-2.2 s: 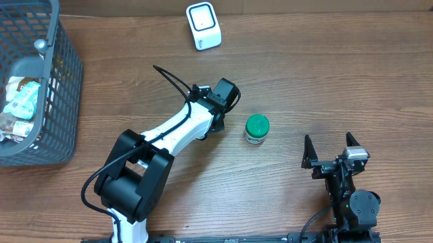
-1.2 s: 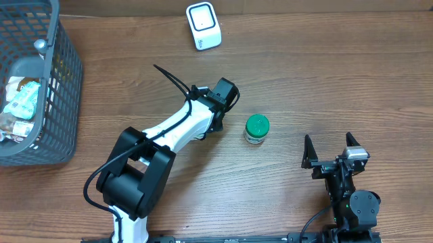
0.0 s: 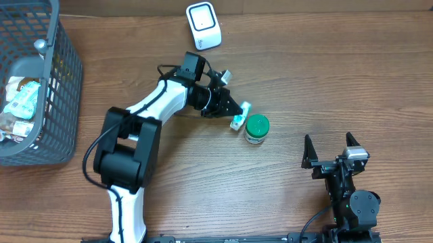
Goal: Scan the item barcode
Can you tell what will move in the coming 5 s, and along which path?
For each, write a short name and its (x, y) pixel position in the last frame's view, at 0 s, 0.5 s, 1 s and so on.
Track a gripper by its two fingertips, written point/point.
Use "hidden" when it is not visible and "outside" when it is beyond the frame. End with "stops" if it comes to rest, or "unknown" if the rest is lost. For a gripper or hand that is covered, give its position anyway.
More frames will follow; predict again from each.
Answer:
small teal and white pack: (240, 116) (235, 125) (238, 126) (237, 126) stops
robot's left gripper: (241, 112)/(241, 112) (236, 121)/(238, 120) (238, 124)/(242, 122) (235, 122)/(243, 119) (214, 87)/(237, 86) outside outside outside/(16, 24) (11, 51)/(40, 32) (34, 63)/(56, 45) (42, 57)/(49, 51)

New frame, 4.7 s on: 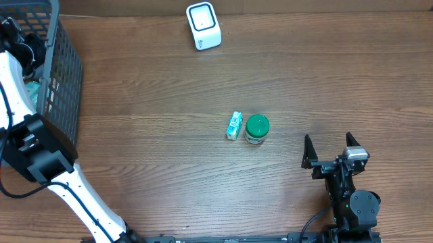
yellow bottle with silver cap: (50, 57) (44, 46) (39, 35) (74, 46) (154, 86) (198, 111) hidden hidden hidden hidden (229, 128)
robot's left gripper: (39, 60)/(53, 49) (32, 52)/(39, 46) outside (63, 49)/(75, 42) (153, 68)/(164, 67) (200, 101)/(210, 101) (213, 113)/(222, 113) (214, 114)/(223, 115) (222, 108)/(232, 110) (228, 114)/(237, 116) (225, 116)/(239, 119)

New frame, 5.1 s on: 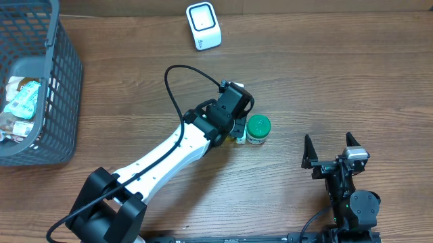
robot's left gripper: (225, 116)/(238, 118) (221, 118)/(231, 119) (208, 121)/(235, 121) (206, 83)/(243, 84) (54, 11)/outside outside outside/(5, 63) outside/(32, 90) (9, 95)/(45, 97) (6, 93)/(41, 97) (20, 101)/(51, 104)

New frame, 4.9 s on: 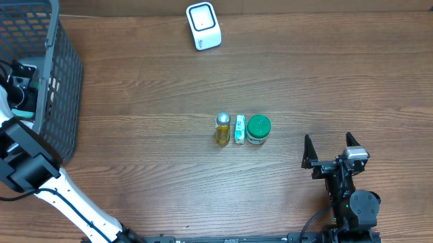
teal plastic pouch: (26, 100) (26, 100) (24, 89) (5, 85) (18, 98) (23, 104) (24, 106) (28, 107) (28, 107) (45, 111) (45, 111)
robot's left gripper: (21, 100)/(52, 104) (29, 103)/(39, 103) (24, 92)/(32, 90) outside (19, 106)/(25, 104) (12, 114)/(42, 105) (9, 113)/(44, 105) (17, 116)/(50, 108) (35, 108)/(38, 107) (25, 115)/(56, 105) (26, 115)/(57, 107)

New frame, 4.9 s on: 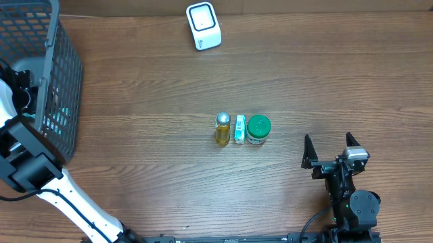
teal plastic pouch: (45, 111) (46, 111) (47, 112) (47, 113) (47, 112) (47, 111) (45, 111) (30, 95) (10, 49) (66, 34) (154, 93)
brown and white snack bag: (27, 113) (27, 113) (27, 114) (27, 116) hidden hidden hidden (24, 123) stops
robot's left gripper: (26, 115)/(57, 107) (29, 116)/(60, 108) (32, 113)/(62, 106) (37, 111)/(66, 106) (53, 107)/(60, 106) (33, 112)/(59, 105) (39, 121)/(61, 113) (28, 96)/(31, 95) outside (51, 21)/(55, 18) (142, 79)/(146, 79)

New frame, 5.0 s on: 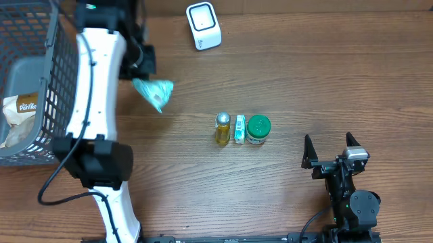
teal plastic pouch: (154, 93) (156, 116) (154, 132) (153, 132) (153, 133) (170, 130) (175, 131) stops
brown and white snack bag: (24, 122) (24, 122) (24, 122) (24, 122) (24, 122) (24, 122) (24, 122) (24, 122) (24, 122) (29, 117) (38, 111)
robot's left gripper: (142, 79)/(146, 79) (151, 115)/(154, 115) (158, 115)/(173, 113) (148, 120)/(155, 119) (146, 127)/(154, 127) (160, 128)/(173, 126) (113, 64)/(132, 58) outside outside/(25, 118) (23, 156)/(53, 134) (30, 141)/(58, 120)

